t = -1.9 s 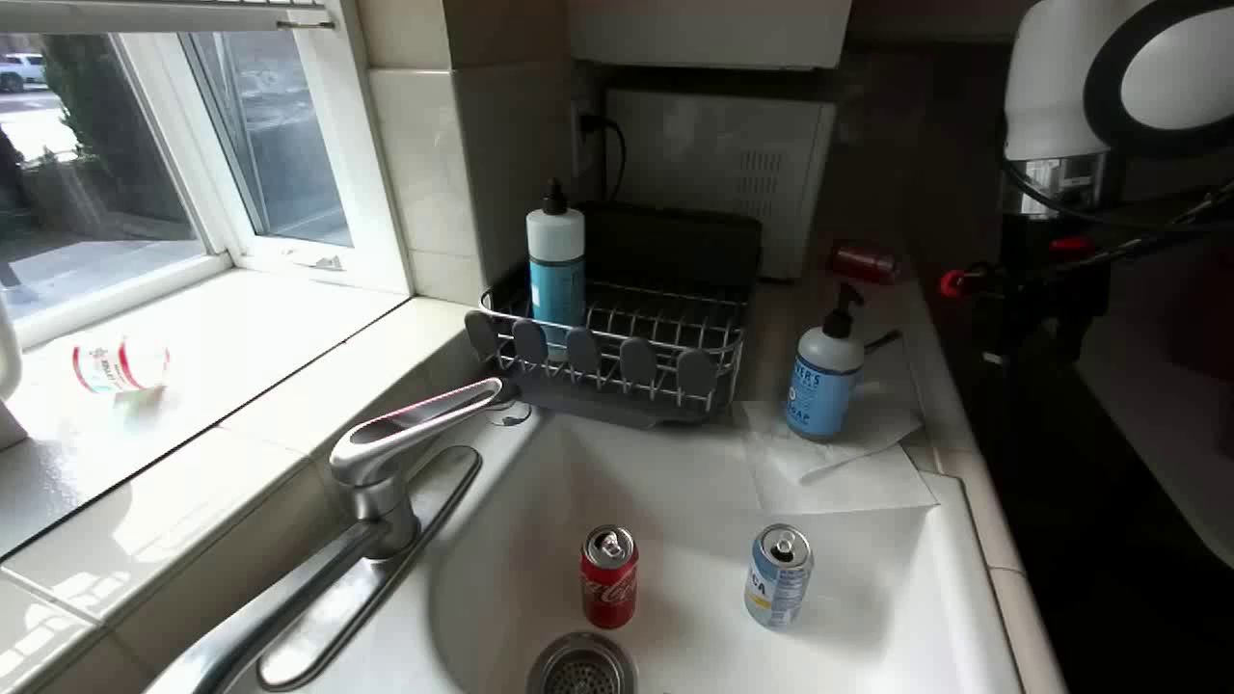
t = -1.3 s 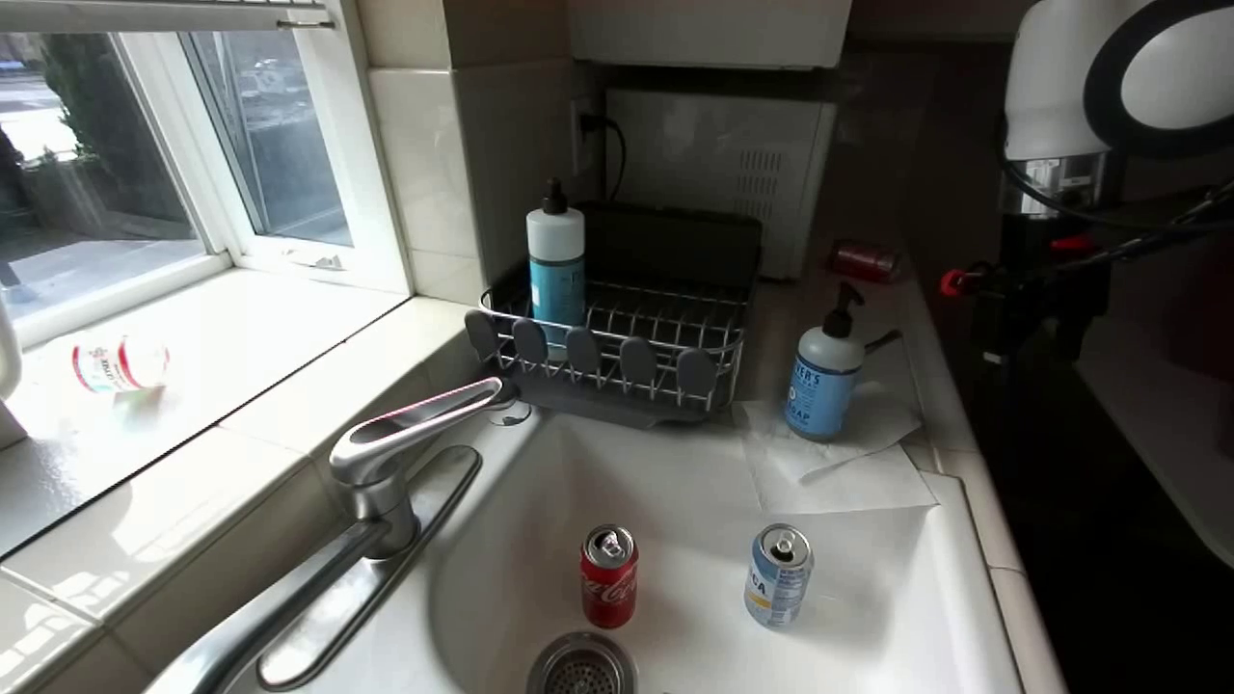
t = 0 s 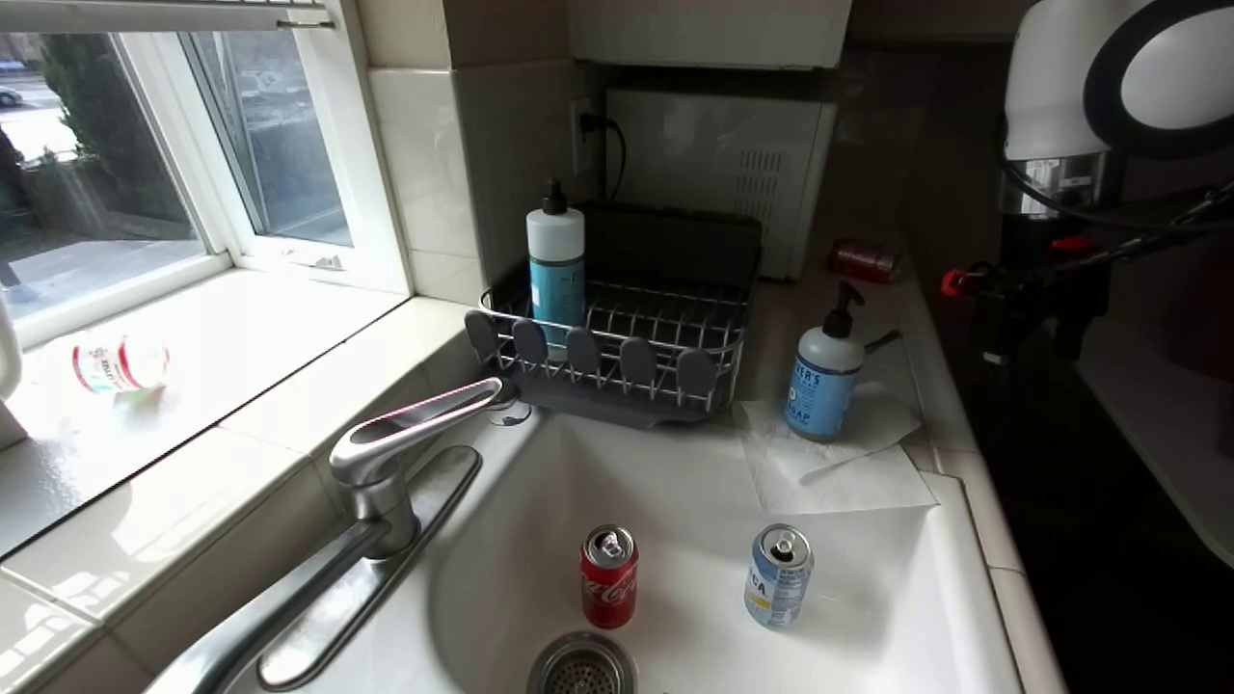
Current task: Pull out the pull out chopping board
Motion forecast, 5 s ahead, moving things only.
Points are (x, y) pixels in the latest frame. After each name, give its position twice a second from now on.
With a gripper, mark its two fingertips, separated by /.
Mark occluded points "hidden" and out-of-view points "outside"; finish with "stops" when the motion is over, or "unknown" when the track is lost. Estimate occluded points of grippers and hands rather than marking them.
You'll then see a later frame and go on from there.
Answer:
black robot gripper: (989, 409)/(1033, 393) (989, 409)/(1033, 393) (989, 409)/(1033, 393) (989, 405)/(1033, 392) (992, 358)/(1030, 367) (994, 310)/(1027, 343) (978, 289)/(1005, 337) (964, 290)/(987, 339) (971, 299)/(993, 348) (973, 317)/(992, 367) (950, 330)/(965, 379)

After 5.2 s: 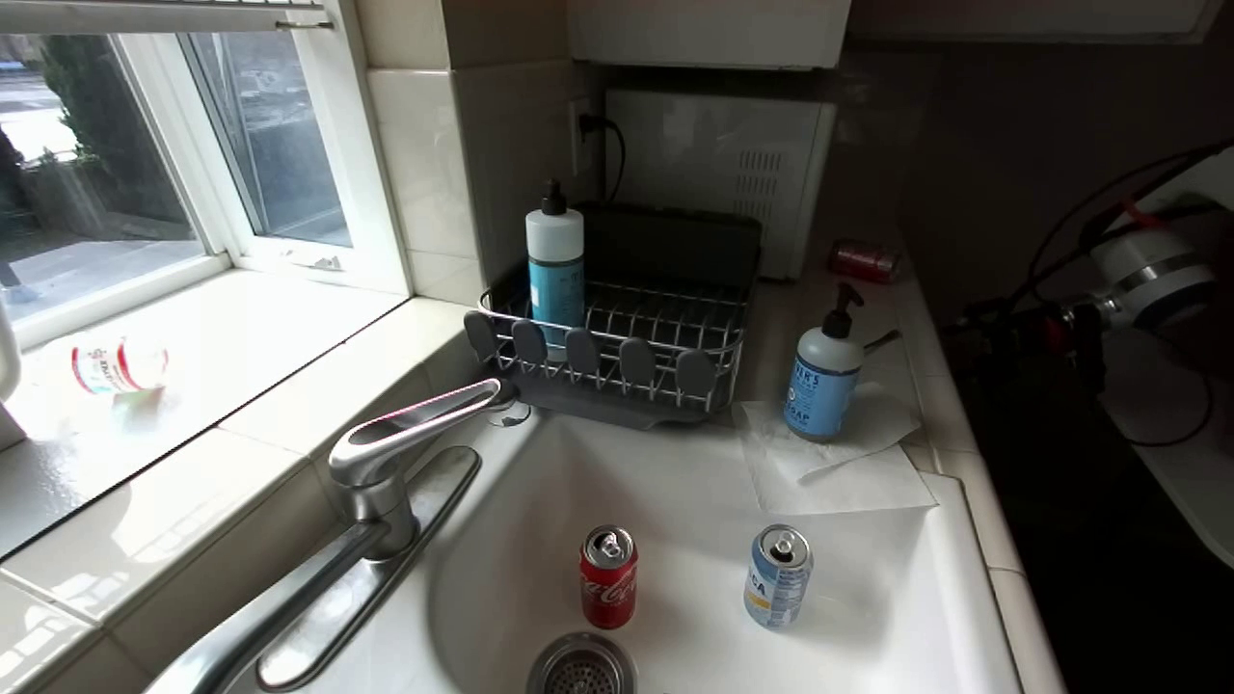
black robot gripper: (943, 334)/(956, 382) (936, 344)/(947, 391) (929, 350)/(941, 396) (927, 351)/(939, 397) (927, 354)/(939, 400) (933, 352)/(944, 397) (944, 344)/(956, 388) (957, 336)/(970, 381) (970, 329)/(983, 373) (959, 330)/(967, 376) (957, 331)/(966, 381)

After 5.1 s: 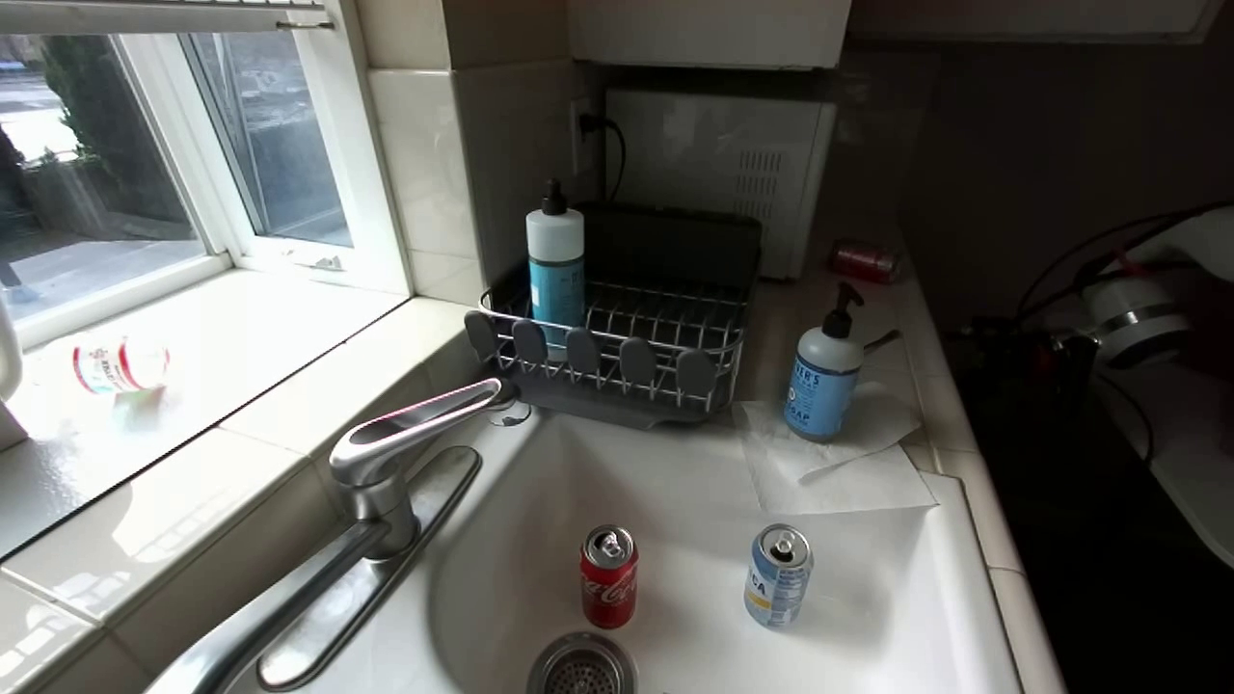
black robot gripper: (956, 332)/(966, 382) (958, 328)/(966, 379) (958, 328)/(964, 378) (944, 344)/(951, 390) (934, 353)/(943, 396) (929, 357)/(938, 398) (927, 359)/(936, 396) (927, 360)/(936, 392) (931, 361)/(938, 388) (938, 362)/(944, 385) (944, 364)/(950, 383)

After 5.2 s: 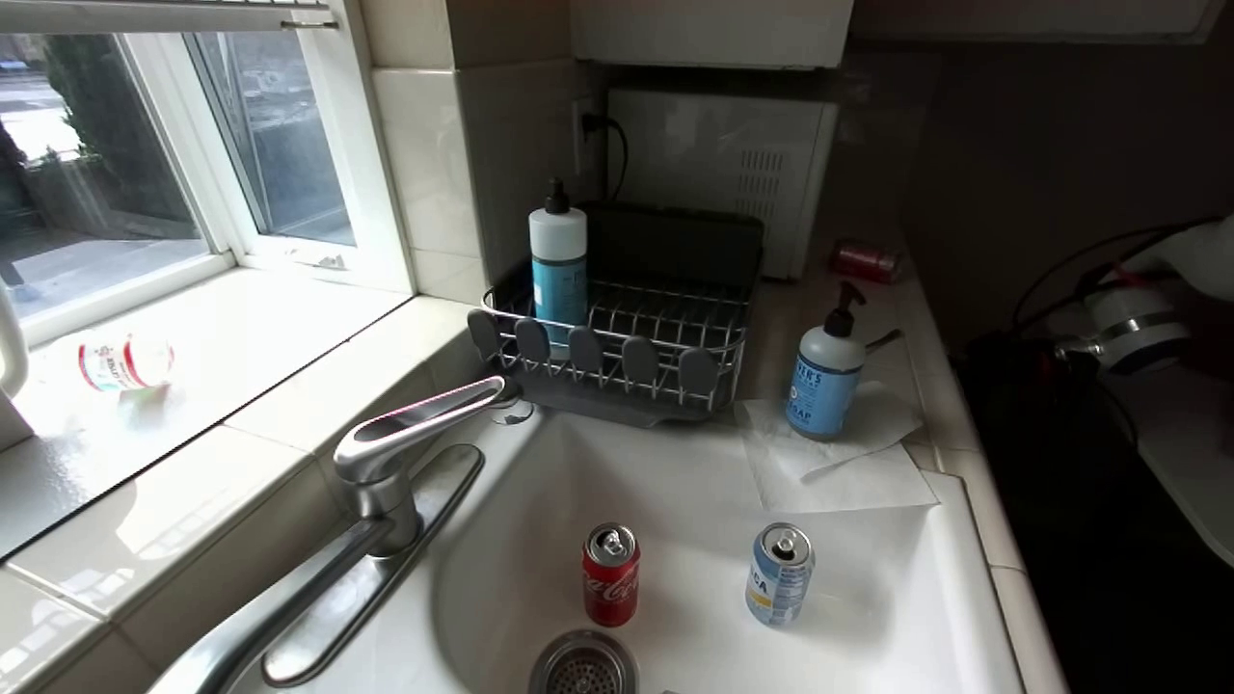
black robot gripper: (947, 364)/(953, 382) (968, 364)/(974, 380) (990, 366)/(996, 380) (1000, 364)/(1006, 380) (1022, 324)/(1032, 370) (1031, 317)/(1044, 363) (1046, 322)/(1062, 362) (1061, 330)/(1081, 364) (1071, 360)/(1094, 395) (1081, 390)/(1107, 425) (1086, 420)/(1116, 455)

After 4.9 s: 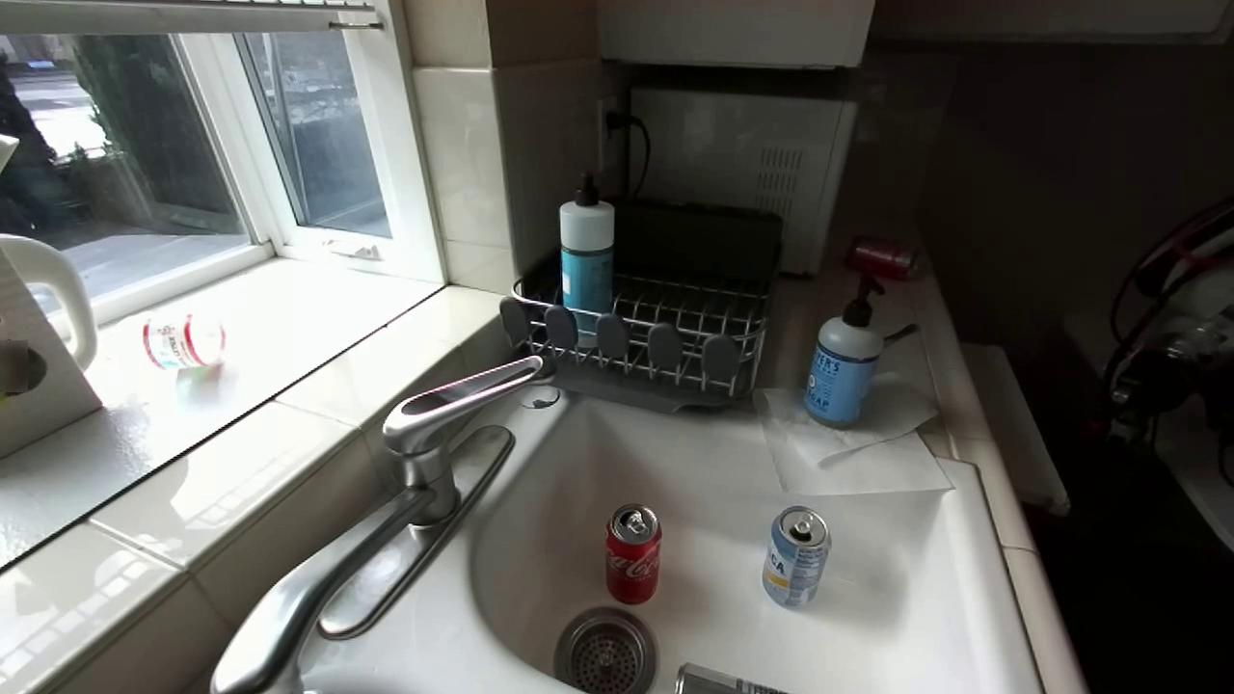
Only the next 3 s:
black robot gripper: (1089, 416)/(1118, 451) (1053, 427)/(1093, 466) (1017, 411)/(1058, 456) (1005, 411)/(1046, 456) (1007, 411)/(1045, 456) (1013, 410)/(1049, 454) (1018, 409)/(1051, 453)

